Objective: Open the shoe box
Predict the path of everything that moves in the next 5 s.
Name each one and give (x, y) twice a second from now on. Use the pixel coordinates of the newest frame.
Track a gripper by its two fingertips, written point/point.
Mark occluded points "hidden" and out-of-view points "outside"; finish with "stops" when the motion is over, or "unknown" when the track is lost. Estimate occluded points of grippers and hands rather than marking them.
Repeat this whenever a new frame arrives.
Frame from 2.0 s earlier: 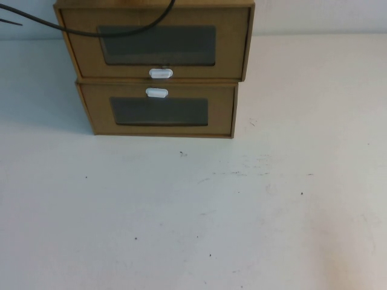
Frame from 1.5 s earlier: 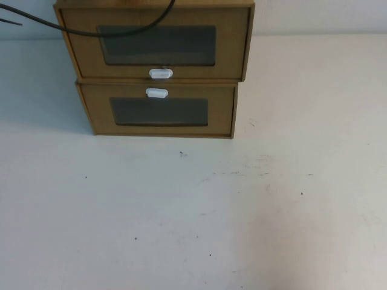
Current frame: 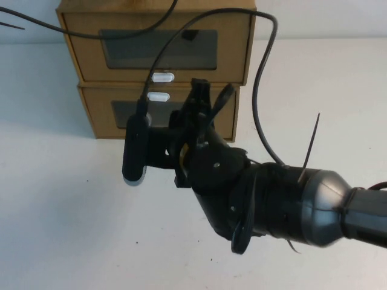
brown cardboard shoe box: (157, 42) (158, 44) (158, 44) (158, 44) (158, 44) (159, 44) (163, 44) (166, 43) (173, 44) (178, 48) (183, 51)
brown cardboard shoe box: (160, 112) (161, 115) (161, 115) (161, 115) (161, 115) (161, 115) (165, 115) (167, 115) (170, 116) (174, 123) (177, 128)
right gripper: (175, 114)/(171, 137) (163, 90)/(159, 125) (164, 70)/(159, 108) (171, 85)/(166, 115) (167, 75)/(163, 105) (165, 69)/(161, 96) (167, 69)/(164, 85) (169, 69)/(168, 83) (176, 73)/(174, 85) (179, 82)/(177, 93) (186, 86)/(183, 97)

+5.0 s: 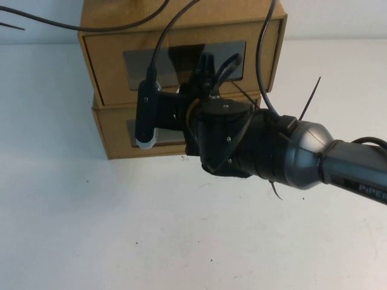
brown cardboard shoe box: (183, 51) (180, 50) (178, 50) (178, 50) (179, 50) (183, 61) (189, 81) (194, 97) (193, 101) (190, 104) (189, 105)
left gripper: outside outside (168, 12)/(165, 23) (169, 6)/(166, 16) (172, 4)/(168, 14) (173, 4)/(169, 13) (174, 3)/(170, 12) (174, 3)/(171, 12) (173, 3)/(169, 12) (172, 3)/(169, 12) outside
right gripper: (186, 86)/(183, 97) (184, 84)/(182, 95) (183, 83)/(181, 94) (183, 83)/(181, 94) (184, 86)/(182, 97) (192, 107)/(190, 119) (205, 145)/(202, 157) (211, 176)/(208, 188) (209, 184)/(206, 197) (207, 194)/(202, 209) (229, 208)/(221, 245)

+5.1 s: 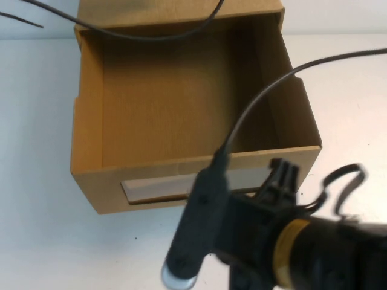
right gripper: (235, 211)/(226, 254) (310, 88)/(298, 144) outside outside outside outside outside outside outside outside outside

